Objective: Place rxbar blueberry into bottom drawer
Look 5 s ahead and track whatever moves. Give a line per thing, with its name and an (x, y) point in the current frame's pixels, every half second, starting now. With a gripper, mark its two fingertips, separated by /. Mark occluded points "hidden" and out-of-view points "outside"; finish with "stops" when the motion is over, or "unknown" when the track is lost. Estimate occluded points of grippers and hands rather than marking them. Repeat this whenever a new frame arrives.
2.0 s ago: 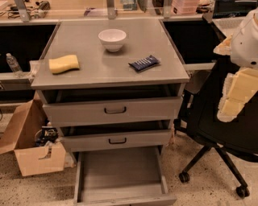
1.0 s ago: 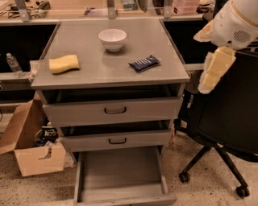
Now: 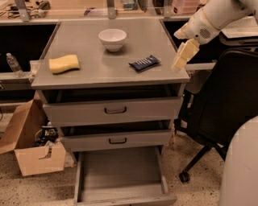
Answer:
dark blue snack bar: (144, 64) (144, 64) (144, 64) (144, 64) (144, 64) (145, 64) (146, 64) (144, 62) (139, 57) (139, 60) (143, 71)
robot gripper: (174, 70)/(175, 35) (159, 67)/(162, 34) (148, 70)/(152, 39) (142, 74)/(146, 46) (140, 75)/(145, 50) (140, 74)/(144, 54) (143, 68)/(144, 58) (141, 66)/(142, 57) (135, 61)/(135, 50) (135, 65)/(136, 53) (141, 77)/(139, 63)

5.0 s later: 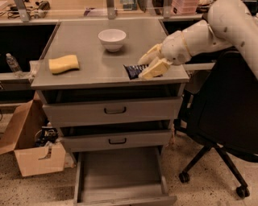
dark blue snack bar: (143, 71) (150, 86) (152, 94) (153, 114) (154, 139) (154, 158) (154, 158) (134, 167) (122, 175) (115, 181) (112, 183)
robot gripper: (141, 77)/(139, 63) (147, 93)/(146, 77) (148, 101)/(146, 85) (149, 120)/(148, 105) (150, 145)/(150, 130) (150, 164)/(150, 149) (149, 165)/(150, 149) (131, 174)/(133, 160) (118, 179)/(122, 169) (111, 183)/(116, 174) (108, 185)/(112, 177)

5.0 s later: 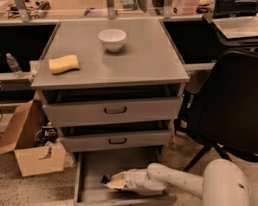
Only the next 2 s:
dark blue snack bar: (112, 183) (114, 181) (122, 176) (124, 175) (125, 175)
robot gripper: (108, 185)/(112, 177) (110, 183)/(115, 175) (118, 178)/(123, 171) (119, 177)/(126, 170) (118, 179)/(127, 169)

